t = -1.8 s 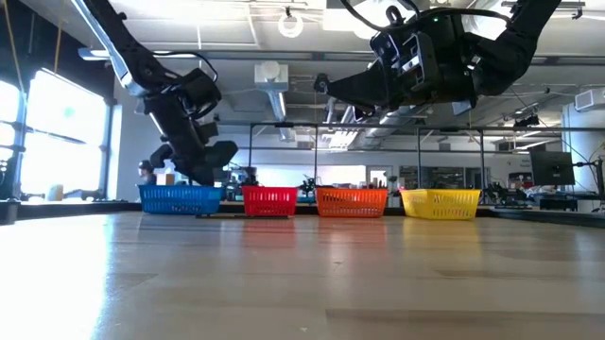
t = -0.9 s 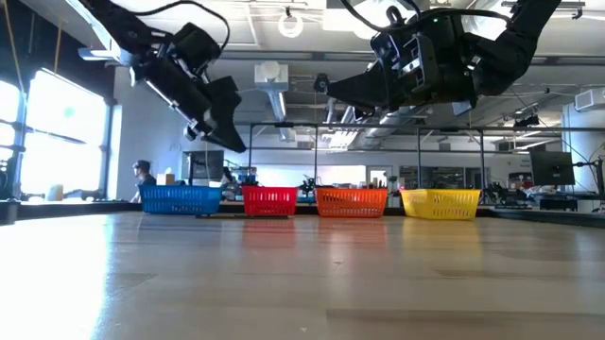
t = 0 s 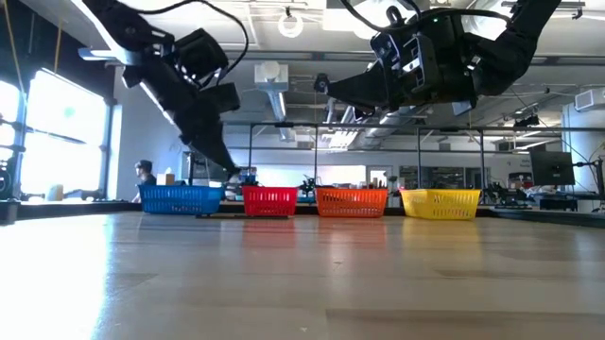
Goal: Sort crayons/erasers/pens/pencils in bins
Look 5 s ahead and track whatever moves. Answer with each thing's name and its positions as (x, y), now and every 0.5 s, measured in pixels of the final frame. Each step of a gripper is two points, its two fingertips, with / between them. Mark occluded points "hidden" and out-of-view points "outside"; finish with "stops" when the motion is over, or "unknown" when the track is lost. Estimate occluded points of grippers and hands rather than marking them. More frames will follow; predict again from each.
dark pen: (242, 216) (242, 216) (241, 217) (240, 217) (230, 218) (229, 215) (245, 198) (263, 165) (279, 116) (295, 67) (300, 56)
robot's left gripper: (235, 170)/(235, 170) (231, 181)/(231, 180) (227, 207)/(229, 209) (210, 220)/(210, 221) (196, 221)/(196, 221) (193, 216)/(193, 216) (209, 218)/(209, 217) (235, 179)/(235, 179) (273, 102)/(273, 101) (290, 72)/(291, 72) (292, 70)/(293, 69)
robot's right gripper: (331, 91)/(331, 91) (331, 91)/(331, 91) (331, 89)/(331, 89) (331, 89)/(331, 89) (331, 90)/(331, 90) (333, 102)/(333, 102) (338, 120)/(338, 120) (356, 132)/(356, 132) (332, 79)/(331, 90) (315, 33)/(314, 50) (311, 21)/(310, 31)

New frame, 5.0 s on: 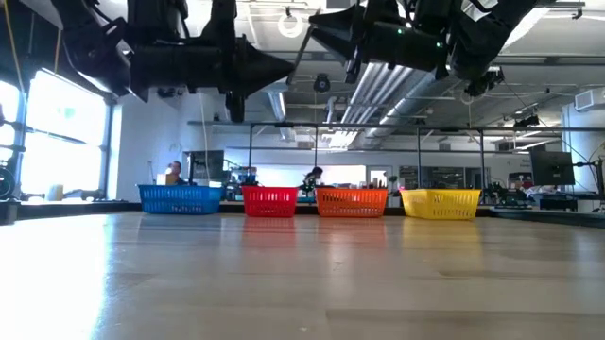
dark pen: (300, 56) (297, 110) (308, 211) (302, 217) (302, 217) (302, 217) (302, 217) (310, 213) (323, 206) (372, 170) (410, 158)
robot's left gripper: (292, 70)/(293, 69) (299, 73)/(299, 72) (292, 89)/(292, 89) (254, 117)/(254, 117) (234, 135)/(234, 135) (222, 134)/(222, 134) (222, 134)/(222, 134) (222, 133)/(222, 133) stops
robot's right gripper: (311, 21)/(310, 31) (310, 25)/(310, 29) (307, 55)/(307, 55) (333, 147)/(333, 147) (321, 171)/(321, 172) (321, 205)/(320, 203) (334, 218)/(334, 217) (353, 223)/(353, 223) (371, 205)/(371, 205) (392, 178)/(392, 178) (447, 170)/(447, 170)

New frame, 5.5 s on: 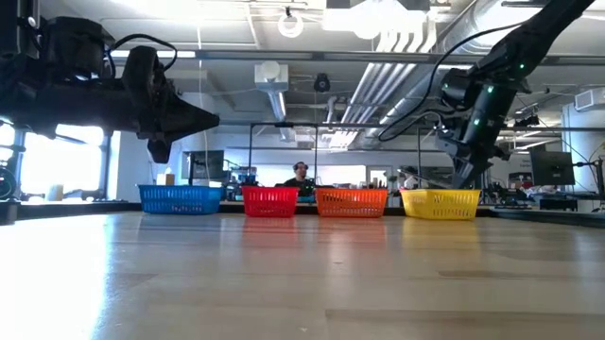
dark pen: (431, 180) (439, 207) hidden hidden hidden hidden hidden hidden hidden hidden hidden
robot's left gripper: (220, 122)/(220, 122) (220, 122)/(220, 122) (222, 124)/(222, 124) (222, 112)/(222, 112) (214, 106)/(214, 106) (214, 95)/(214, 95) (196, 75)/(196, 75) (173, 76)/(173, 76) (159, 68)/(159, 68) (163, 72)/(163, 72) (165, 71)/(165, 71)
robot's right gripper: (456, 188)/(457, 188) (455, 190)/(459, 190) (413, 153)/(413, 153) (378, 127)/(378, 127) (387, 107)/(387, 107) (395, 108)/(395, 108) (426, 91)/(426, 91) (440, 93)/(440, 93) (458, 85)/(458, 85) (458, 102)/(458, 102) (458, 103)/(458, 103)

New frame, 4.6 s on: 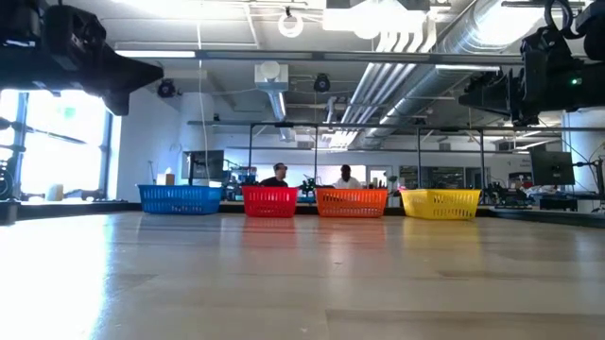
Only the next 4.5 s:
robot's left gripper: (163, 72)/(163, 72) (165, 72)/(165, 72) (166, 90)/(166, 90) stops

